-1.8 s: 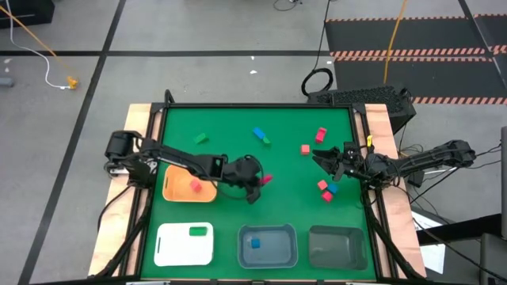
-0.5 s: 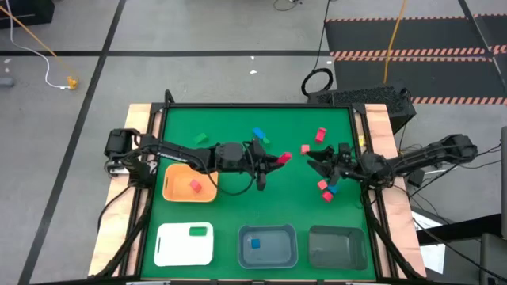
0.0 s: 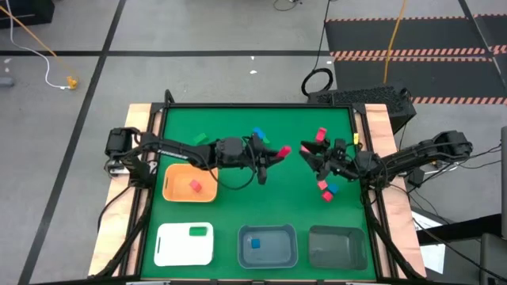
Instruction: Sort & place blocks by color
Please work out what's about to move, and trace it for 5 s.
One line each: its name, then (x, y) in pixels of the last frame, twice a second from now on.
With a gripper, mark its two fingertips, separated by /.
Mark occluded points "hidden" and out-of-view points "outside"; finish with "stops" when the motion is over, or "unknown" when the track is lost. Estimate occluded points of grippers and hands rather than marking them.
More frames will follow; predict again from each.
long red block: (283, 153) (284, 149) (286, 151) (286, 151) (298, 142) (304, 180) (304, 199) (314, 226) (320, 239) (326, 252) (325, 253)
robot's left gripper: (282, 155)/(283, 158) (284, 151)/(285, 154) (285, 155)/(286, 158) (285, 153)/(286, 159) (281, 153)/(283, 164) (270, 148)/(274, 159) (267, 139)/(272, 149) stops
robot's right gripper: (302, 149)/(303, 141) (291, 155)/(292, 145) (283, 151)/(285, 142) (283, 150)/(283, 148) (297, 140)/(298, 138) (302, 178)/(302, 178) (302, 195)/(302, 195) (312, 224)/(313, 224) (329, 246)/(330, 245) (333, 252)/(337, 251) (324, 236)/(329, 234)

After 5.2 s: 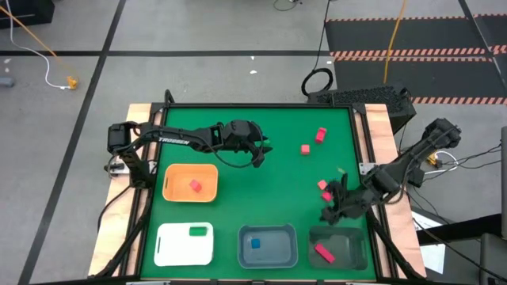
blue cube: hidden hidden hidden hidden hidden (306, 173) (293, 191) (280, 211) (267, 230) (268, 242) (268, 248)
robot's left gripper: (267, 139)/(271, 149) (266, 136)/(271, 145) (266, 136)/(271, 145) (266, 136)/(271, 145) (266, 136)/(270, 145) (270, 142)/(274, 152) (273, 156)/(274, 169) (249, 140)/(254, 151) (242, 137)/(249, 146) stops
robot's right gripper: (320, 218)/(325, 215) (323, 193)/(330, 189) (326, 188)/(335, 183) (325, 189)/(334, 185) (328, 189)/(332, 187) (302, 175)/(305, 172) (285, 175)/(286, 172) (272, 200)/(272, 198) (263, 234)/(263, 229) (266, 249)/(265, 242) (264, 244)/(262, 234)

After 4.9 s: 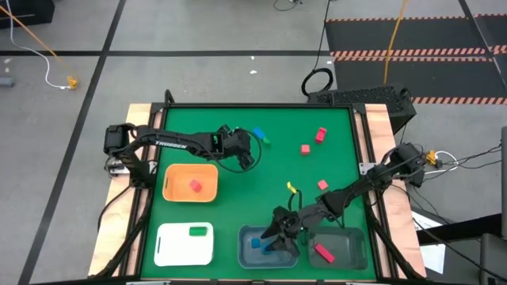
red cube: (305, 149) (305, 149) (305, 149) (305, 149) hidden hidden hidden hidden hidden (275, 151) (276, 147)
robot's left gripper: (241, 140)/(248, 149) (247, 141)/(253, 151) (251, 155)/(256, 166) (253, 169)/(258, 180) (253, 161)/(259, 172) (252, 154)/(258, 164) (253, 153)/(258, 164) (252, 153)/(258, 164) (252, 151)/(258, 162) (259, 147)/(263, 159) (267, 146)/(271, 159)
robot's right gripper: (265, 249)/(262, 238) (271, 199)/(275, 190) (292, 155)/(301, 150) (292, 148)/(301, 145) (296, 143)/(305, 142) (298, 142)/(307, 141) (297, 142)/(306, 142) (298, 147)/(307, 147) (298, 149)/(303, 148) (270, 149)/(272, 147) (273, 146)/(274, 144)

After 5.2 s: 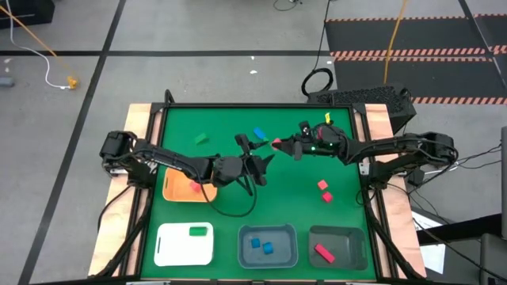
robot's left gripper: (269, 142)/(274, 154) (272, 138)/(278, 151) (276, 131)/(282, 144) (281, 132)/(285, 147) (280, 131)/(282, 139) (271, 134)/(274, 141) (222, 147)/(226, 154) (194, 167)/(199, 173) (194, 171)/(202, 180) (199, 171)/(208, 186) (214, 170)/(222, 186)
robot's right gripper: (273, 142)/(273, 141) (276, 135)/(275, 134) (276, 134)/(275, 133) (276, 134)/(275, 133) (276, 134)/(274, 133) (281, 138)/(277, 137) (281, 140)/(281, 136) (280, 137)/(286, 132) (274, 143)/(280, 139) (269, 146)/(276, 141) (262, 145)/(271, 137)

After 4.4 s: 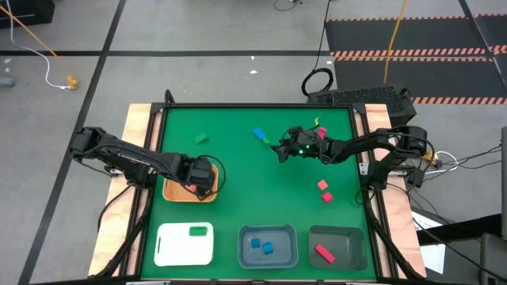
small green block: (266, 142) (266, 142) (266, 142) (266, 142) (264, 143) (259, 157) (257, 167) (255, 165) stops
robot's left gripper: (196, 172)/(205, 185) (210, 170)/(219, 186) (223, 168)/(230, 184) (228, 165)/(234, 180) (231, 167)/(237, 180) (242, 169)/(244, 179) (244, 158)/(246, 170) (252, 153)/(254, 171) (255, 159)/(255, 176) (256, 159)/(256, 169) (256, 161)/(256, 169)
robot's right gripper: (270, 145)/(277, 140) (262, 145)/(271, 137) (261, 145)/(270, 137) (262, 142)/(268, 137) (261, 142)/(263, 140) (253, 158)/(253, 156) (254, 171)/(254, 170) (253, 164)/(252, 163) stops

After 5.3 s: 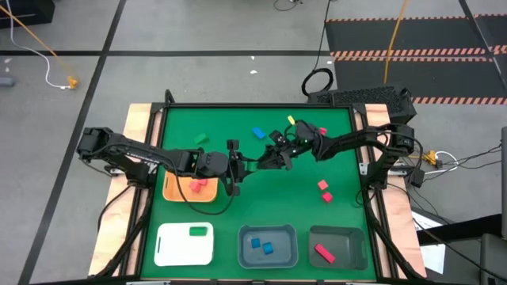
small green block: (252, 166) (249, 176) (223, 211) (201, 231) (196, 233) hidden (203, 241) stops
robot's left gripper: (255, 162)/(255, 170) (253, 172)/(253, 181) (226, 209)/(225, 216) (195, 234)/(196, 241) (188, 241)/(190, 248) (189, 242)/(191, 249) (187, 240)/(191, 252) (191, 236)/(195, 248) (220, 200)/(221, 212) (234, 161)/(237, 173) (227, 148)/(229, 161)
robot's right gripper: (258, 165)/(254, 163) (261, 154)/(261, 152) (262, 145)/(264, 141) (260, 144)/(265, 138) (259, 145)/(264, 137) (259, 145)/(264, 137) (258, 145)/(264, 137) (256, 137)/(262, 130) (255, 128)/(263, 121) (251, 131)/(259, 125) (252, 133)/(260, 126)

